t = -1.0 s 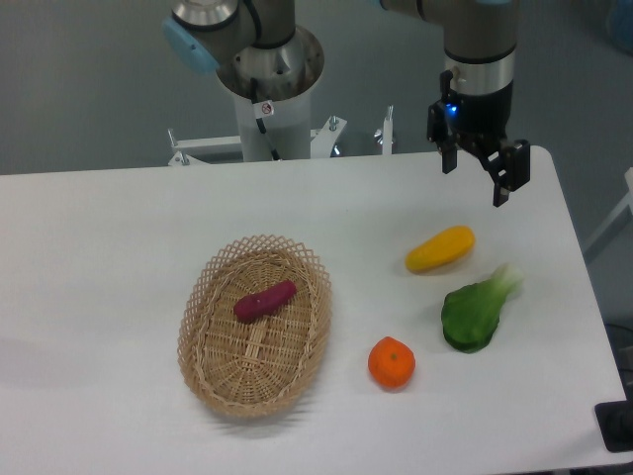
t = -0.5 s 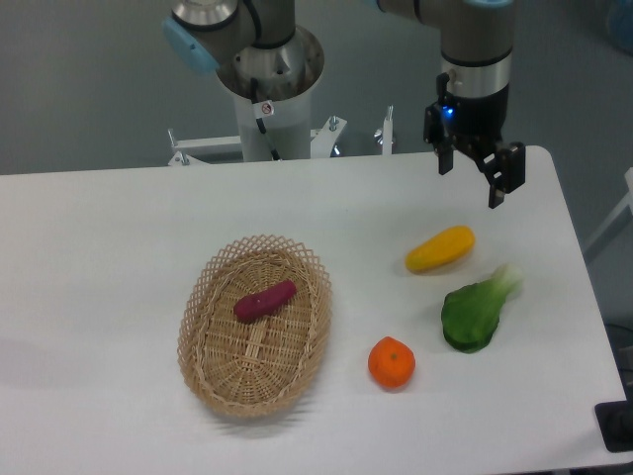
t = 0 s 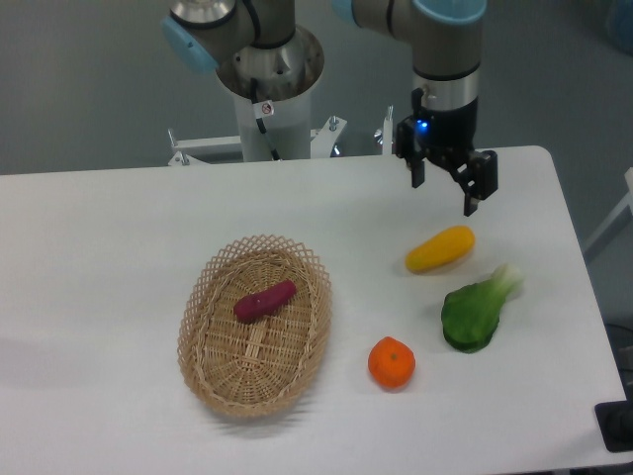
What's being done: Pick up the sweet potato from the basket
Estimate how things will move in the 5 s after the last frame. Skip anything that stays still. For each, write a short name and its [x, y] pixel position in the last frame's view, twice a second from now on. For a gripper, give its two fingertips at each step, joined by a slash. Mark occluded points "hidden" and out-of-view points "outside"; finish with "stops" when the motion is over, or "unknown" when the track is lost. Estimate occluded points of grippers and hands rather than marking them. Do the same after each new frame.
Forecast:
purple sweet potato: [265, 301] [265, 301] [265, 301] [265, 301] [265, 301] [265, 301] [265, 301] [262, 302] [277, 305] [324, 300] [384, 279]
gripper: [469, 212]/[421, 186] [412, 233]/[358, 213] [339, 277]/[292, 250] [298, 304]/[262, 268] [283, 321]/[252, 281] [270, 321]/[242, 281] [271, 324]/[243, 286] [265, 315]/[255, 300] [268, 316]/[259, 304] [327, 316]/[314, 304] [398, 285]/[383, 273]

